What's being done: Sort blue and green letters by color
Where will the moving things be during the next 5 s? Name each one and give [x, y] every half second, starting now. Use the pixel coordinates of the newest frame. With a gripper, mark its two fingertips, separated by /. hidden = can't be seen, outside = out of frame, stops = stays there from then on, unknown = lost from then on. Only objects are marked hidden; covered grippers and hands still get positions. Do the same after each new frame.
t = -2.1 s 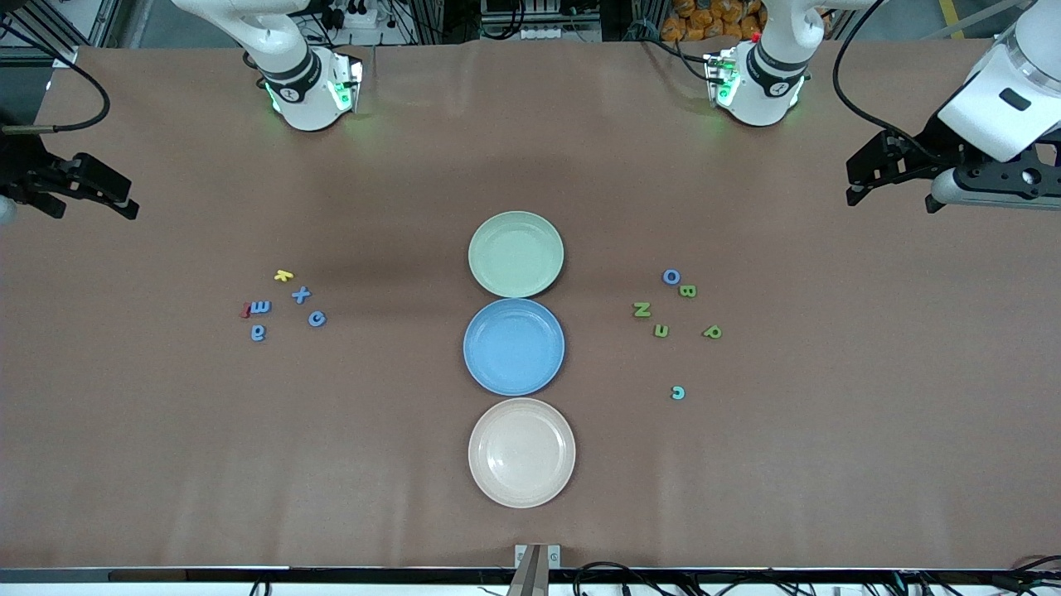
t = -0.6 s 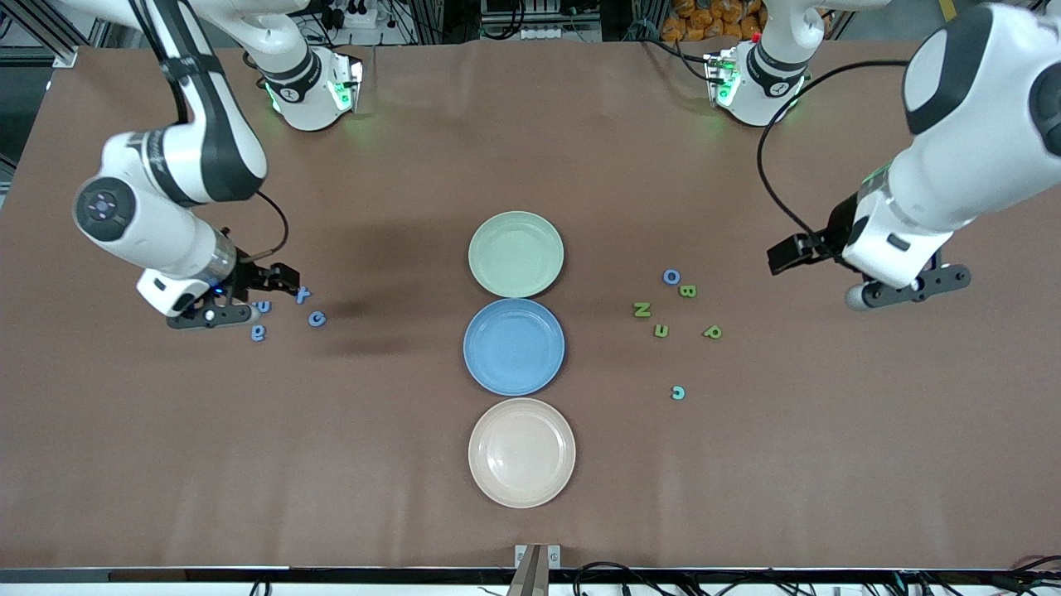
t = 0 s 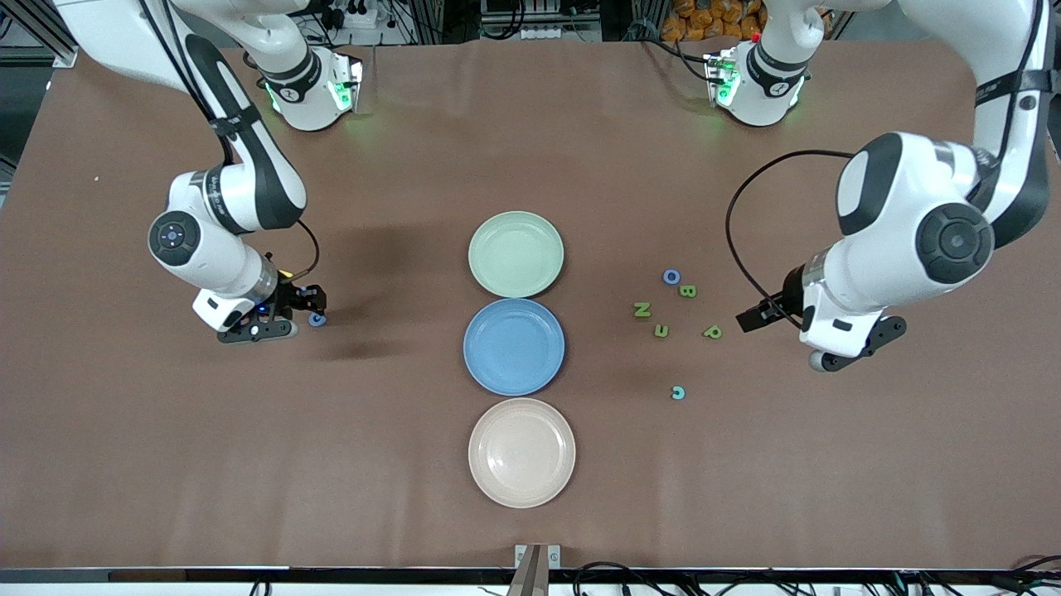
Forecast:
blue letter G: [317, 318] [317, 318] [317, 318] [317, 318] hidden hidden hidden hidden hidden [506, 353] [506, 353]
robot's left gripper: [744, 322]/[790, 297] [708, 330]/[745, 303] [707, 338]/[725, 301] [728, 350]/[728, 308] [731, 361]/[726, 319] [716, 362]/[713, 321] [718, 363]/[715, 322] [715, 361]/[713, 320] [713, 359]/[712, 321] [714, 353]/[712, 339] [714, 359]/[712, 347]
robot's right gripper: [291, 315]/[321, 311] [297, 316]/[330, 312] [298, 317]/[329, 313] [302, 320]/[323, 318] [307, 326]/[323, 324] [368, 341]/[384, 343] [482, 344]/[497, 350] [477, 344]/[511, 361] [373, 323]/[412, 342] [292, 295]/[336, 290] [278, 303]/[317, 284]

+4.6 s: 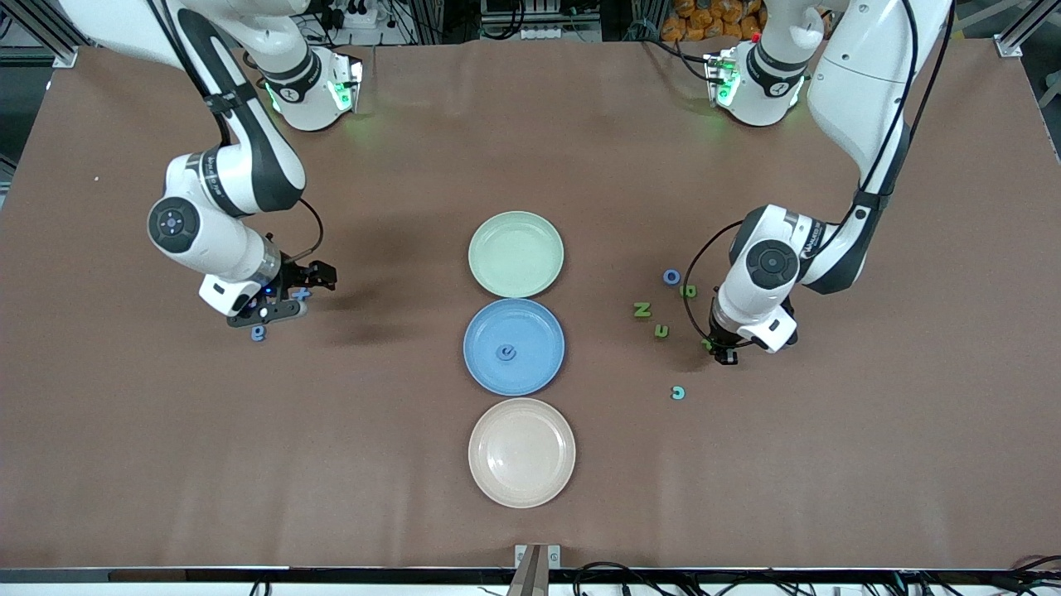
blue letter X: [300, 295] hidden hidden [300, 295] hidden hidden hidden hidden hidden [484, 344] [484, 344]
green letter P: [709, 343] hidden hidden hidden [540, 268] stops
robot's left gripper: [715, 353]/[713, 341] [709, 360]/[707, 348] [638, 339]/[639, 327] [557, 289]/[562, 278] [526, 264]/[537, 248] [572, 313]/[588, 277] [622, 339]/[628, 300] [638, 345]/[640, 305] [638, 344]/[641, 304] [645, 339]/[648, 299] [646, 337]/[646, 302]
robot's right gripper: [288, 295]/[331, 286] [277, 305]/[314, 284] [287, 305]/[315, 287] [289, 303]/[302, 294] [299, 317]/[314, 310] [393, 321]/[410, 319] [481, 326]/[497, 329] [464, 334]/[500, 343] [355, 324]/[401, 331] [257, 318]/[306, 316] [205, 335]/[251, 329]

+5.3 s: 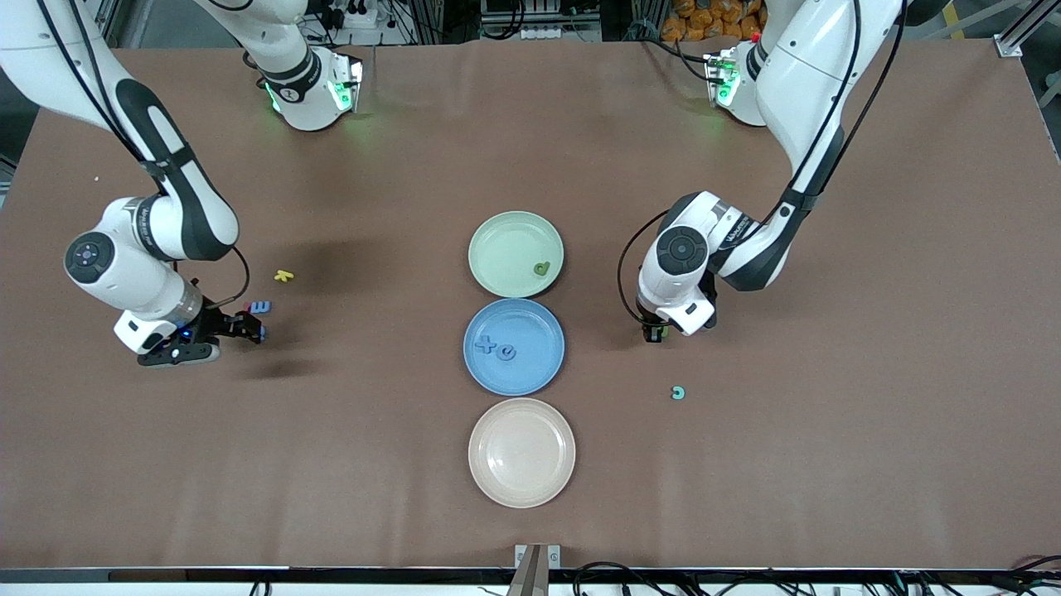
blue lowercase letter g: [257, 333] [257, 333] [257, 333] [257, 333] [257, 333] hidden hidden [516, 324] stops
robot's left gripper: [646, 329]/[646, 315] [632, 322]/[632, 318] [562, 275]/[564, 270] [520, 255]/[528, 242] [558, 298]/[573, 260] [641, 353]/[646, 311] [669, 372]/[671, 329] [657, 368]/[663, 327] [655, 357]/[665, 318] [655, 357]/[664, 320] [657, 348]/[660, 334]
robot's right gripper: [216, 345]/[256, 340] [235, 338]/[268, 334] [244, 333]/[270, 329] [245, 334]/[263, 332] [261, 340]/[273, 339] [361, 349]/[372, 352] [467, 325]/[478, 329] [499, 315]/[519, 324] [440, 311]/[477, 330] [308, 288]/[351, 295] [223, 294]/[264, 280]

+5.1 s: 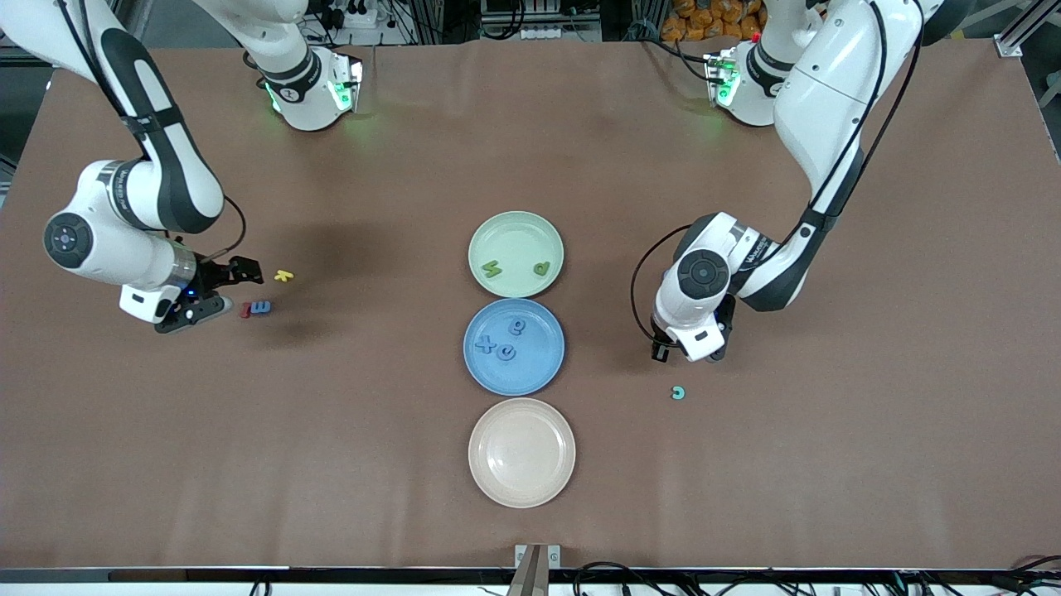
robot's left gripper: [657, 347]/[660, 334] [651, 347]/[654, 335] [583, 315]/[588, 304] [522, 253]/[533, 241] [537, 278]/[562, 247] [606, 323]/[625, 286] [654, 331]/[666, 292] [665, 327]/[674, 287] [677, 317]/[684, 278] stops
robot's right gripper: [218, 297]/[258, 280] [217, 314]/[244, 288] [244, 319]/[258, 295] [255, 327]/[266, 304] [251, 326]/[262, 303] [250, 321]/[258, 304] [251, 319]/[256, 306] [233, 324]/[238, 311] [266, 342]/[275, 329] [370, 338]/[383, 328] [469, 317]/[484, 312]

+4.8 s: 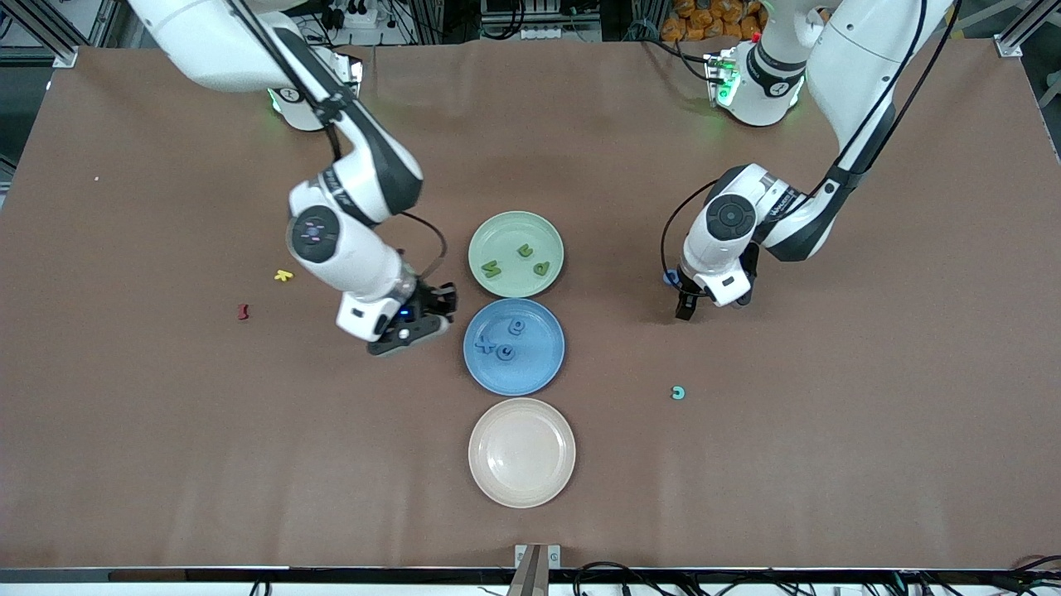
robot's left gripper: [681, 312]/[688, 274] [685, 312]/[689, 284] [686, 308]/[687, 297] [645, 302]/[649, 291] [568, 266]/[574, 257] [533, 246]/[548, 227] [583, 308]/[600, 272] [654, 339]/[679, 301] [733, 343]/[766, 306] [749, 333]/[792, 303] [773, 307]/[827, 286]
robot's right gripper: [435, 324]/[450, 318] [490, 317]/[504, 313] [477, 329]/[507, 323] [427, 330]/[474, 324] [310, 287]/[366, 286] [146, 228]/[207, 237] [31, 214]/[100, 220] outside/[64, 200] [24, 188]/[94, 191] [59, 181]/[128, 181] [56, 181]/[126, 180]

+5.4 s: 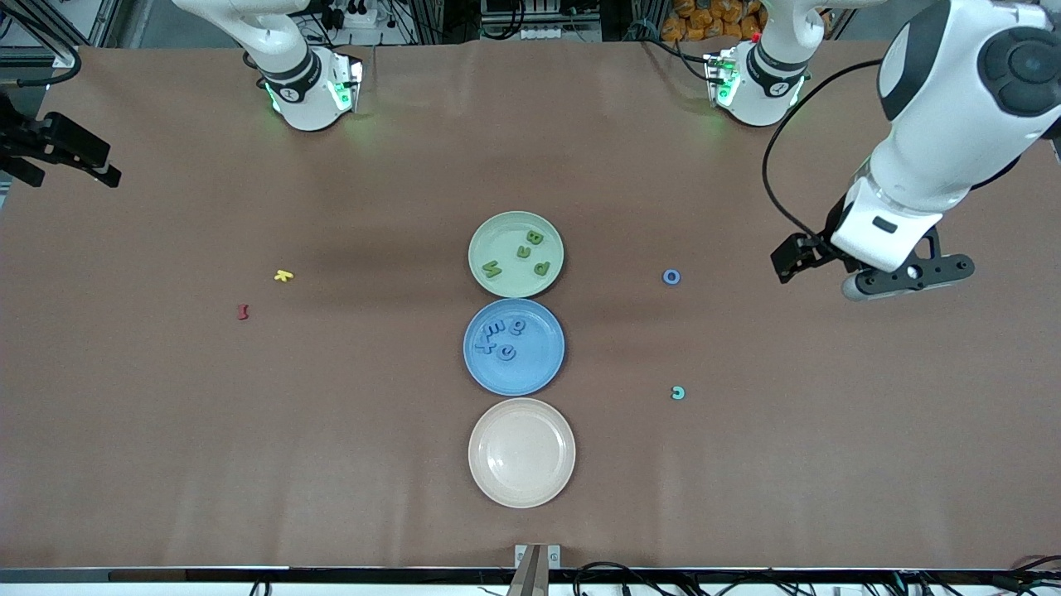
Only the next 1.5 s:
robot's left gripper: [784, 279]/[845, 268] [800, 220]/[867, 216] [820, 211]/[891, 210] [841, 218]/[913, 217]
robot's right gripper: [46, 181]/[117, 181] [60, 200]/[128, 200] [67, 206]/[134, 207] [71, 207]/[137, 207]

